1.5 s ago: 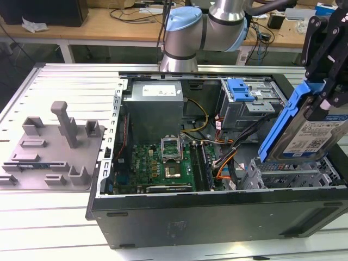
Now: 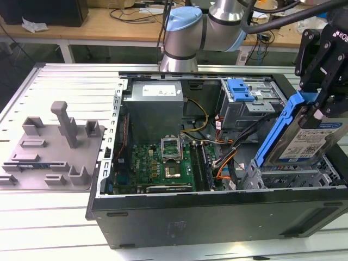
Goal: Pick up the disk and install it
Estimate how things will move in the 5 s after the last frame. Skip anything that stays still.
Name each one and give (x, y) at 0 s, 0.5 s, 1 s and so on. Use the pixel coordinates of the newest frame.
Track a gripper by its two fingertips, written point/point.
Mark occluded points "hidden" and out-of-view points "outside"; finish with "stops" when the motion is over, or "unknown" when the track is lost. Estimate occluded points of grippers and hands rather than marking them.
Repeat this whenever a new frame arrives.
hard disk in blue caddy: (305, 132) (304, 133) (304, 135) (302, 138) (301, 140) (300, 143) (299, 146) (297, 148) (294, 153) (291, 158) (285, 167)
gripper: (298, 110)/(307, 124) (297, 112)/(306, 126) (297, 113)/(306, 127) (297, 115)/(305, 128) (295, 117)/(303, 131) (292, 122)/(300, 135) (291, 124)/(299, 137) (290, 126)/(297, 139) (288, 129)/(295, 142) (287, 130)/(295, 144) (285, 123)/(299, 149)

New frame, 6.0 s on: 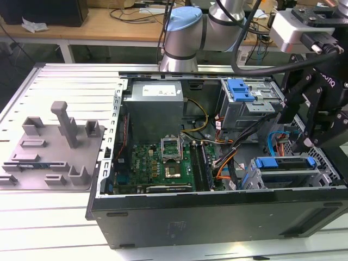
gripper: (284, 122)/(299, 148) (284, 122)/(298, 148) (283, 121)/(297, 145) (275, 109)/(289, 128) (272, 105)/(282, 116) (271, 98)/(281, 108) (284, 98)/(295, 108) (298, 103)/(311, 112) (298, 105)/(309, 114) (296, 106)/(308, 114) (294, 105)/(305, 112)

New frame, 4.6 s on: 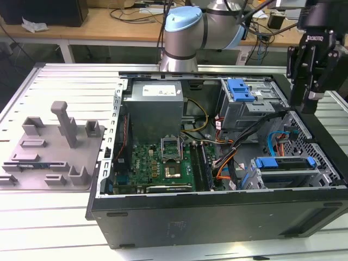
gripper: (296, 105)/(308, 112) (294, 106)/(305, 113) (296, 110)/(306, 116) (294, 112)/(304, 119) (292, 115)/(302, 121) (290, 117)/(299, 123) (290, 120)/(297, 125) (289, 122)/(296, 127) (289, 123)/(295, 128) stops

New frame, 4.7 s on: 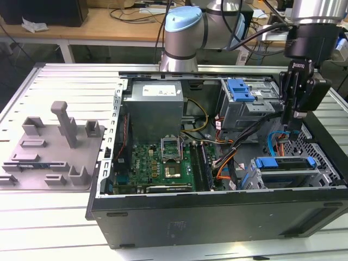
black power connector with orange wires: (291, 129) (290, 128) (290, 128) (291, 129) (292, 132) (296, 139) (297, 143) (297, 142) (299, 143) (299, 144) (299, 147)
gripper: (288, 124)/(294, 129) (288, 124)/(294, 129) (289, 128)/(291, 129) (290, 128)/(292, 130) (292, 131)/(294, 132) (295, 135)/(297, 137) (297, 140)/(299, 142) (296, 138)/(298, 140) (299, 139)/(300, 141) (299, 141)/(301, 143) (300, 143)/(302, 146)

